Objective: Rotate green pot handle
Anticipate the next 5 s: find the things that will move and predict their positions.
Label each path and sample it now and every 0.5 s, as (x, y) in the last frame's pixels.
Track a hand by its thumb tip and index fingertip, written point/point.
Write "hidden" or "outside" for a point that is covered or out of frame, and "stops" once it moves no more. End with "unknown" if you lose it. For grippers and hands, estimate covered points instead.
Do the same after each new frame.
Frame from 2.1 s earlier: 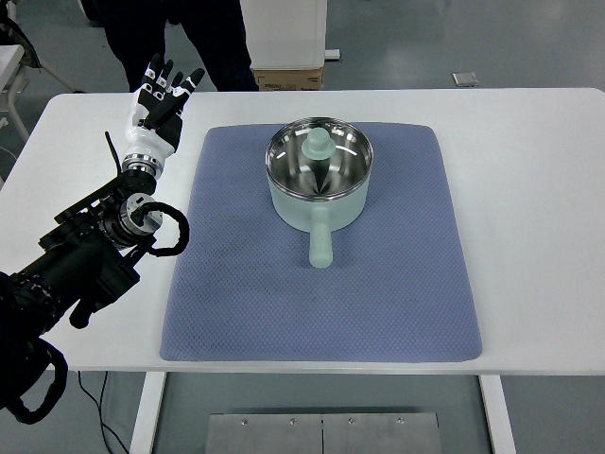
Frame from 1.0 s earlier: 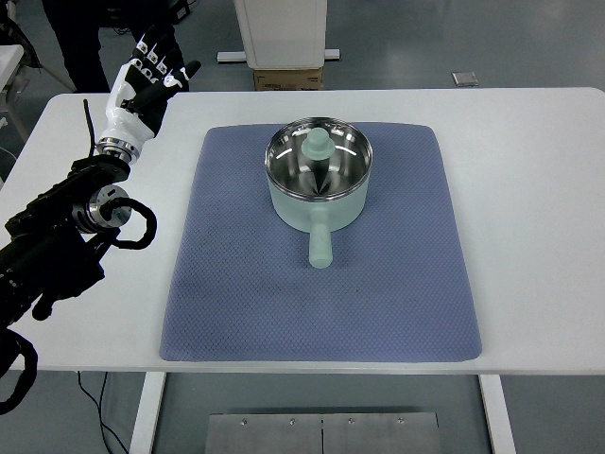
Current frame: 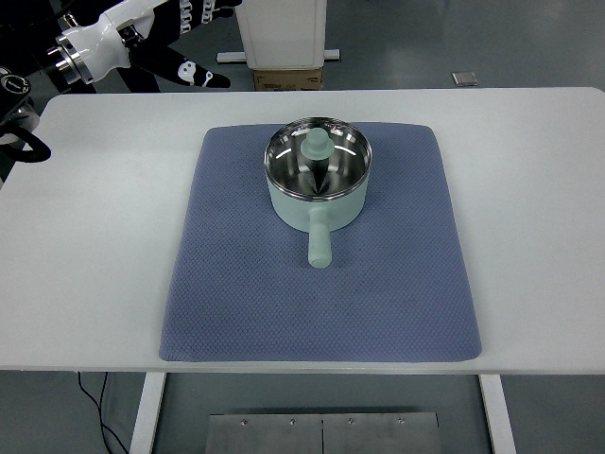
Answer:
black and white robot hand: (228, 83)/(240, 0) (263, 143)/(328, 53) (269, 200)/(364, 143) (285, 230)/(390, 200) (287, 250)/(390, 240) (275, 268)/(373, 272) (272, 285)/(367, 292) (270, 291)/(364, 300) (264, 288)/(357, 296) (254, 286)/(346, 293) (232, 281)/(323, 286)

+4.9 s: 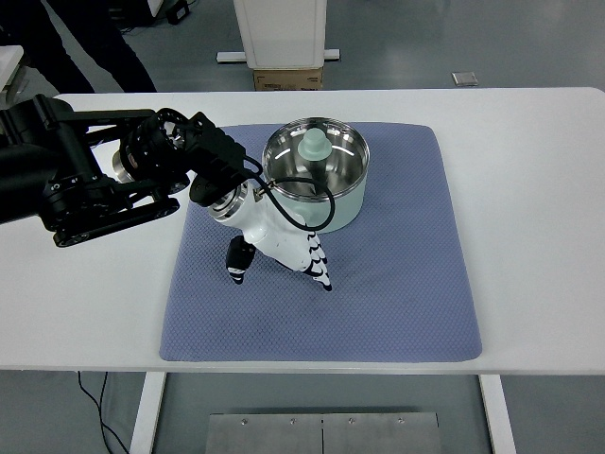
green pot with lid: (314, 180) (308, 179) (303, 177) (300, 174) (297, 171) stops
black and white robot hand: (239, 283)/(330, 289) (211, 274)/(301, 277) (187, 266)/(276, 263) (167, 252)/(256, 245) (157, 240)/(244, 228) (152, 230)/(236, 214) (163, 227)/(248, 207) (177, 154)/(261, 100) outside outside (170, 3)/(118, 0)

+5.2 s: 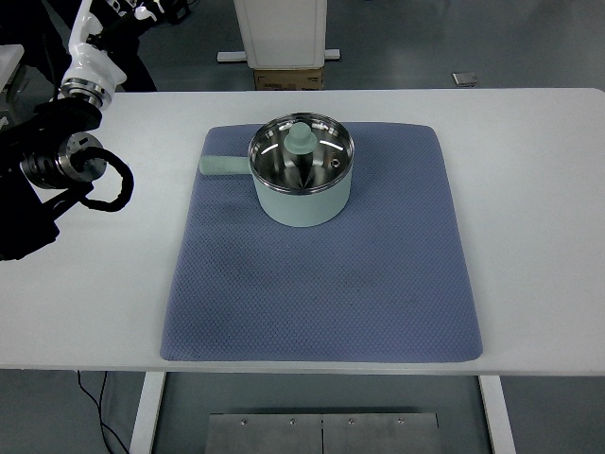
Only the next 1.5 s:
black and white robot hand: (170, 3)/(118, 0) (180, 33)/(130, 14) (189, 61)/(141, 42) (199, 75)/(153, 57)

